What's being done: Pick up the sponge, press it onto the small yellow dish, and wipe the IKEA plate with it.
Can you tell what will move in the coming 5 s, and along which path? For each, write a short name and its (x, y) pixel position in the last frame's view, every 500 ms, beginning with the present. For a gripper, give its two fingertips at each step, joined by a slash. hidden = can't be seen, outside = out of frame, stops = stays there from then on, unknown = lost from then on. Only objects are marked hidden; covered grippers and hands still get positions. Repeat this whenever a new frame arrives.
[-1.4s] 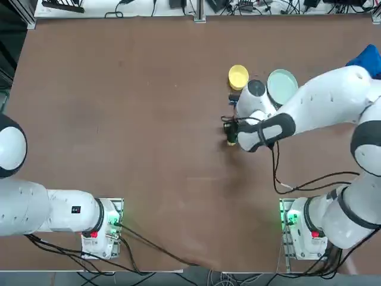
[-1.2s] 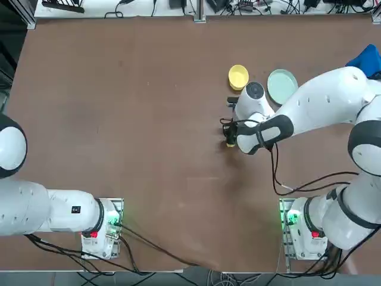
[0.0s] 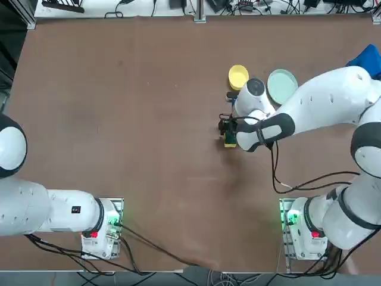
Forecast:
right gripper: (221, 135)/(238, 136) (222, 130)/(238, 132) (225, 117)/(241, 119) (245, 68)/(263, 71) (280, 32)/(299, 35) outside outside outside outside outside outside

